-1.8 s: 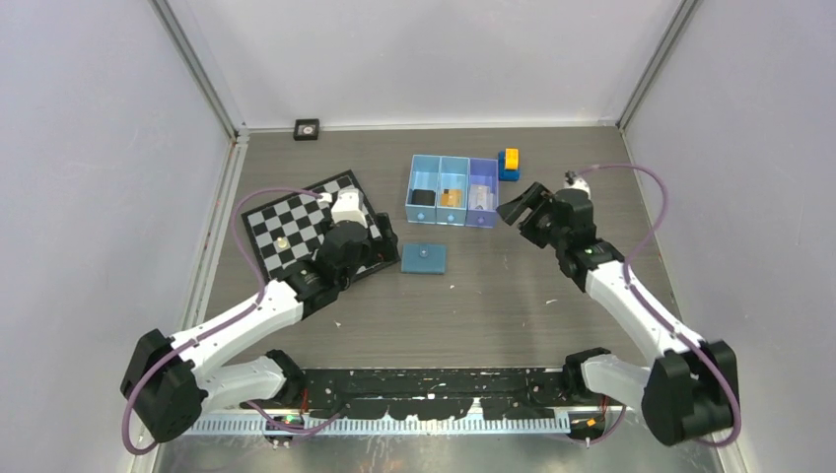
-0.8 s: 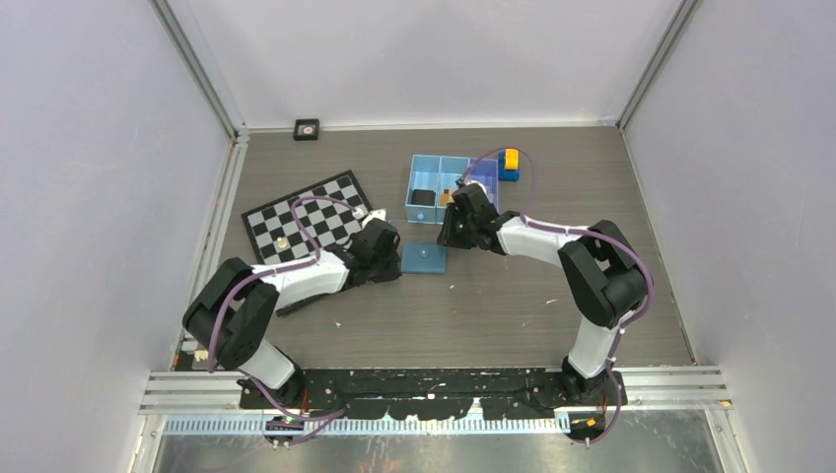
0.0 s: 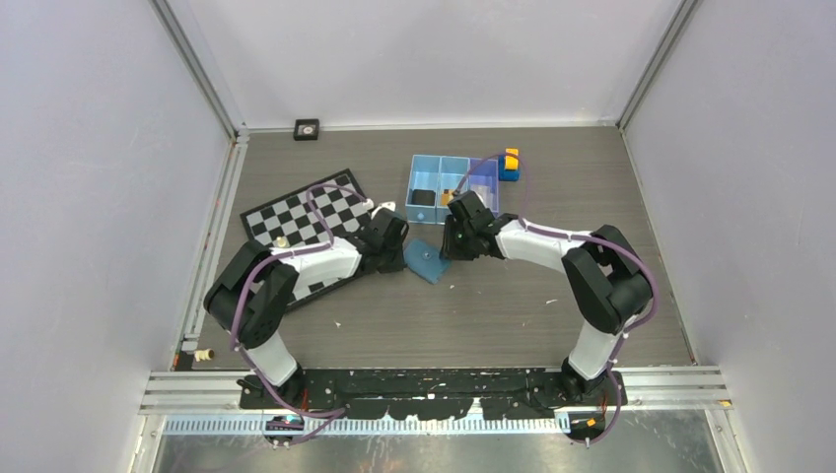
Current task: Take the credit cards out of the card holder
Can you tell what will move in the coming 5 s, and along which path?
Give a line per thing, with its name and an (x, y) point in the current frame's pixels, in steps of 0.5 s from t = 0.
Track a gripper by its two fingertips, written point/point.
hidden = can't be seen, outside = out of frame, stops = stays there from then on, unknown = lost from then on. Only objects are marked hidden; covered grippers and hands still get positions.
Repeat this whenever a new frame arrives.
robot's right gripper: (441, 256)/(449, 257) (424, 253)/(452, 252) (418, 259)/(439, 258) (422, 258)/(446, 257) (428, 253)/(440, 252) (431, 253)/(435, 252) (420, 256)/(445, 255) (427, 247)/(447, 246) (441, 244)/(464, 243) (414, 256)/(442, 253) (428, 251)/(447, 248)

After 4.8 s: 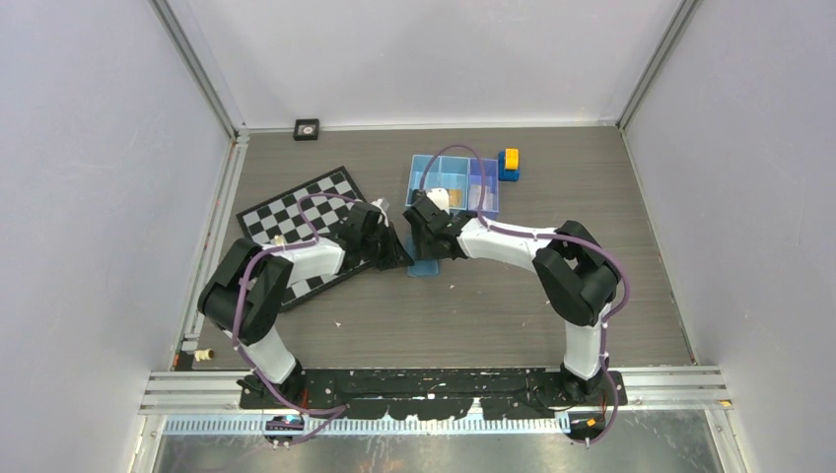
robot's left gripper: (410, 262)/(411, 262) (410, 261)/(410, 261) (410, 261)/(410, 261) (410, 261)/(410, 261) (405, 262)/(410, 261) (396, 263)/(418, 261) (400, 268)/(428, 267) (401, 267)/(432, 265) (399, 267)/(427, 262) (406, 256)/(411, 255) (387, 253)/(399, 249)
robot's right gripper: (425, 252)/(444, 250) (445, 240)/(464, 237) (432, 245)/(457, 241) (435, 251)/(451, 247) (442, 249)/(443, 249) (438, 245)/(439, 245) (434, 246)/(435, 246) (435, 246)/(435, 246) (435, 247)/(436, 247) (443, 244)/(444, 244) (450, 240)/(451, 240)

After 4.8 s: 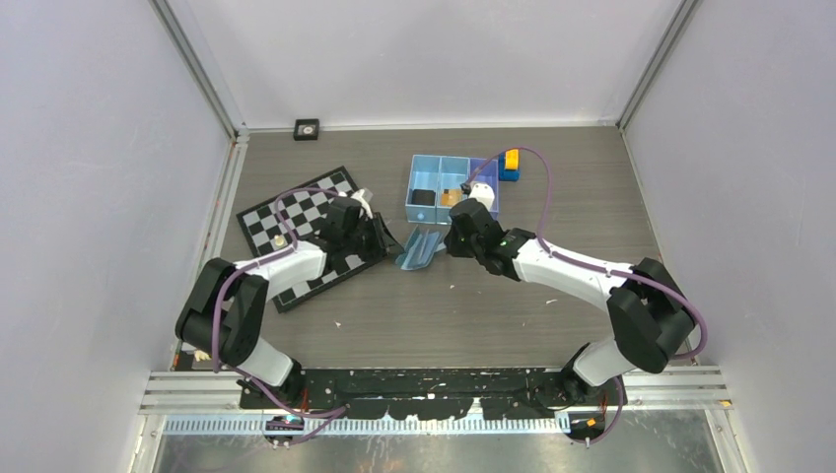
robot's left gripper: (396, 252)/(402, 249) (368, 247)/(398, 238) (384, 261)/(416, 255) (397, 258)/(431, 260) (405, 263)/(423, 261) (401, 265)/(419, 262) (398, 260)/(425, 261) (409, 251)/(436, 253) (423, 257)/(424, 257) (410, 263)/(410, 263) (408, 249)/(409, 249)
robot's right gripper: (450, 240)/(451, 240) (448, 240)/(449, 240) (444, 245)/(445, 245) (443, 245)/(444, 245) (445, 247)/(445, 247) (447, 244)/(448, 244) (447, 242)/(448, 242) (452, 246)/(453, 246) (455, 245)/(456, 245) (458, 237)/(479, 246) (439, 237)/(461, 248)

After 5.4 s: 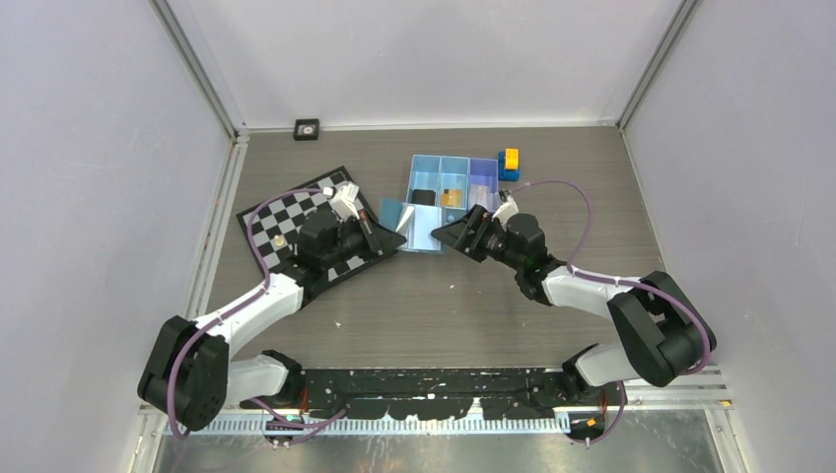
robot's left gripper: (404, 238)/(405, 238) (408, 240)/(408, 240) (409, 242)/(409, 241) (407, 242)/(411, 241) (409, 250)/(432, 247) (415, 251)/(430, 250) (416, 250)/(424, 250) (413, 248)/(421, 247) (386, 243)/(401, 238) (391, 252)/(414, 244) (406, 252)/(431, 248)

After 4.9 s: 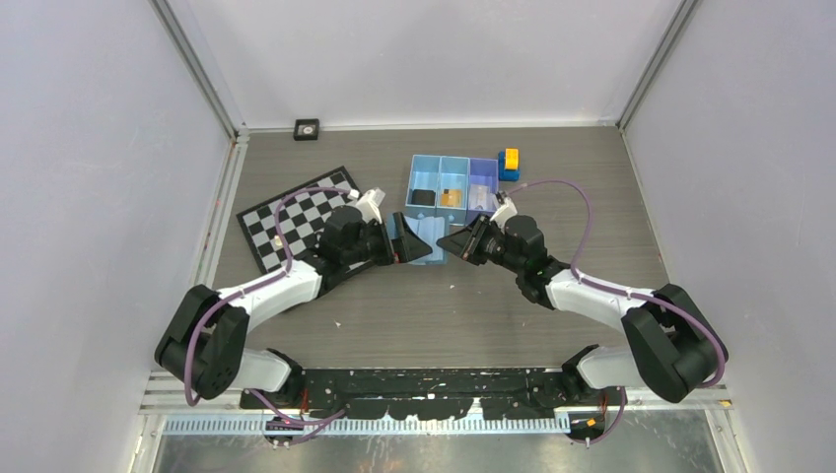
robot's left gripper: (406, 252)/(430, 248) (407, 252)/(431, 249) (413, 257)/(436, 255) (420, 255)/(428, 254) (421, 253)/(429, 253) (409, 252)/(417, 251) (376, 249)/(399, 240) (384, 247)/(407, 240) (396, 249)/(418, 243) (407, 246)/(407, 246) (406, 244)/(406, 243)

